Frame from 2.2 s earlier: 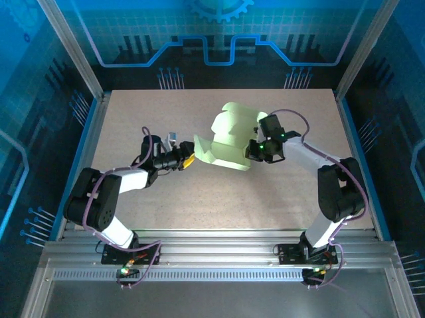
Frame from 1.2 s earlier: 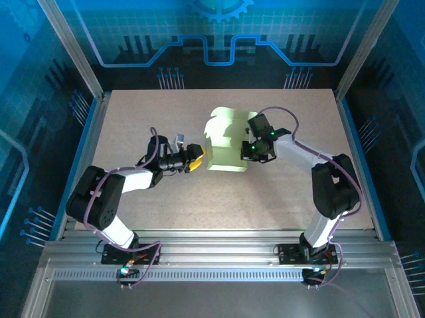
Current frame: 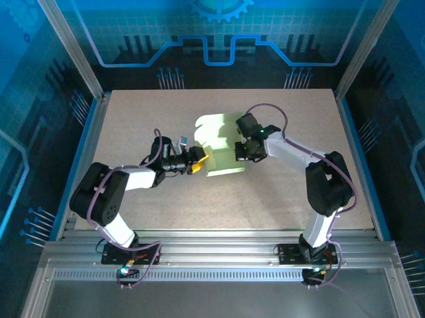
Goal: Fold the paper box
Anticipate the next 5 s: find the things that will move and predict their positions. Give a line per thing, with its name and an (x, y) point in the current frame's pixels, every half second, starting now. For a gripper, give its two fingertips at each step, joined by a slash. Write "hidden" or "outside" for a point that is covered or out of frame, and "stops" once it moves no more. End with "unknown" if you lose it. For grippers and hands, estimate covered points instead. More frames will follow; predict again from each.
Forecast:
light green paper box: (222, 142) (217, 143) (211, 145) (205, 147) (200, 145) (196, 142) (194, 141) (200, 142) (212, 142) (219, 142) (219, 143)
robot's left gripper: (203, 163)/(208, 155) (204, 164)/(208, 158) (202, 165)/(205, 161) (198, 167)/(201, 165) (195, 165)/(196, 164) (194, 163)/(194, 163) (194, 162)/(195, 162) (189, 165)/(195, 162) (184, 162)/(197, 155) (182, 168)/(194, 159) (191, 167)/(200, 160)
robot's right gripper: (242, 156)/(242, 156) (241, 153)/(241, 153) (237, 151)/(237, 151) (232, 152)/(232, 152) (225, 152)/(225, 152) (221, 150)/(221, 150) (216, 146)/(216, 146) (223, 154)/(224, 154) (234, 154)/(234, 154) (237, 160)/(237, 160) (229, 158)/(241, 158)

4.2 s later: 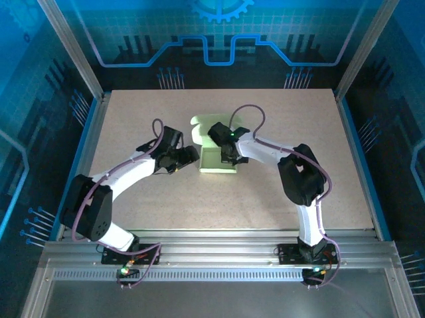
robot's left gripper: (180, 165)/(195, 158) (189, 167)/(199, 159) (192, 166)/(199, 160) (196, 163)/(200, 159) (197, 162)/(202, 158) (198, 162)/(202, 159) (197, 166)/(201, 163) stops
robot's right gripper: (237, 158)/(237, 158) (233, 161)/(238, 161) (234, 156)/(244, 157) (236, 160)/(239, 160) (237, 160)/(238, 160) (238, 159)/(238, 159) (238, 162)/(241, 161) (235, 161)/(243, 159) (240, 161)/(241, 161) (241, 161)/(241, 161) (241, 163)/(250, 161)

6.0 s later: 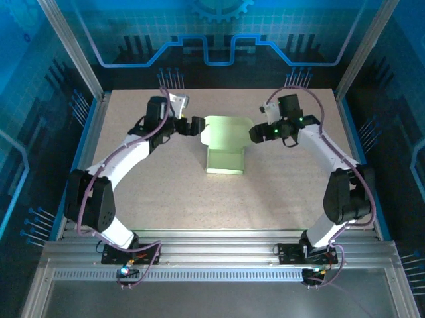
robot's left gripper: (183, 117)/(203, 121) (189, 114)/(205, 122) (192, 119)/(206, 126) (191, 120)/(206, 128) (191, 121)/(206, 128) (191, 121)/(206, 128) (192, 121)/(206, 128) (196, 119)/(208, 127) (203, 123)/(208, 128) (205, 129)/(207, 131) (204, 130)/(208, 133)
robot's right gripper: (252, 135)/(267, 130) (249, 128)/(259, 119) (244, 130)/(248, 125) (244, 133)/(246, 130) (244, 134)/(247, 131) stops

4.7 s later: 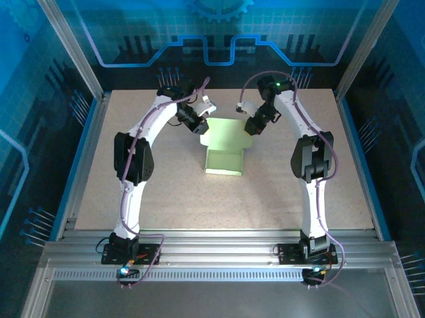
robot's left gripper: (206, 131)/(207, 132) (205, 130)/(207, 132) (207, 131)/(207, 131) (207, 130)/(207, 130) (213, 130)/(213, 130) (215, 132)/(215, 132) (216, 135)/(216, 135) (216, 138)/(216, 138) (214, 130)/(214, 130) (214, 136)/(214, 136) (214, 138)/(214, 138)
robot's right gripper: (246, 134)/(247, 134) (246, 134)/(247, 134) (247, 132)/(247, 131) (246, 131)/(247, 131) (251, 134)/(251, 134) (252, 136)/(252, 136) (253, 137)/(253, 137) (252, 140)/(253, 140) (249, 136)/(250, 136) (248, 138)/(249, 138) (248, 140)/(248, 140)

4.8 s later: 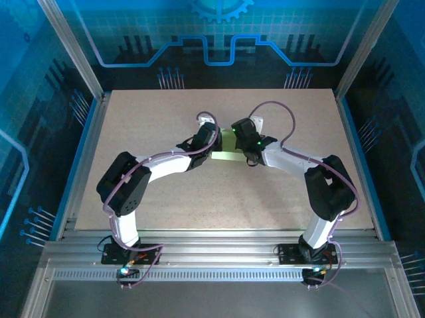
light green paper box: (228, 144) (229, 146) (230, 148) (231, 150) (231, 151) (234, 153) stops
robot's left gripper: (214, 136)/(214, 136) (214, 139)/(214, 139) (213, 147)/(213, 147) (214, 152)/(214, 152) (213, 153)/(213, 153) (215, 155)/(215, 155) (218, 156)/(218, 156) (218, 156)/(218, 156) (218, 156)/(218, 156) (216, 157)/(219, 158) (212, 159)/(222, 164)
robot's right gripper: (248, 138)/(249, 138) (248, 141)/(248, 141) (247, 148)/(247, 148) (248, 157)/(248, 157) (244, 158)/(247, 158) (238, 161)/(249, 161) (235, 171)/(256, 168) (246, 161)/(269, 157) (240, 139)/(262, 141) (236, 153)/(255, 158) (236, 153)/(256, 158)

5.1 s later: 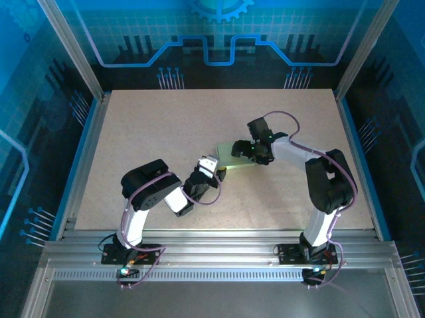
light green paper box: (235, 154) (235, 154) (235, 153) (235, 153) (235, 152) (235, 152) (233, 151) (231, 150) (230, 148) (232, 145) (233, 142)
robot's left gripper: (211, 160)/(223, 165) (210, 164)/(228, 175) (202, 161)/(219, 168) (203, 143)/(216, 140) (208, 155)/(216, 152) (211, 153)/(215, 151) (211, 152)/(214, 150) (210, 152)/(213, 150) (208, 152)/(210, 150) (204, 155)/(211, 151) (188, 134)/(206, 139)
robot's right gripper: (236, 153)/(256, 159) (236, 153)/(255, 158) (237, 153)/(254, 157) (240, 151)/(253, 155) (239, 150)/(252, 155) (242, 146)/(256, 154) (239, 143)/(250, 152) (240, 143)/(250, 153) (240, 145)/(249, 153) (241, 145)/(245, 150) (245, 139)/(248, 145)

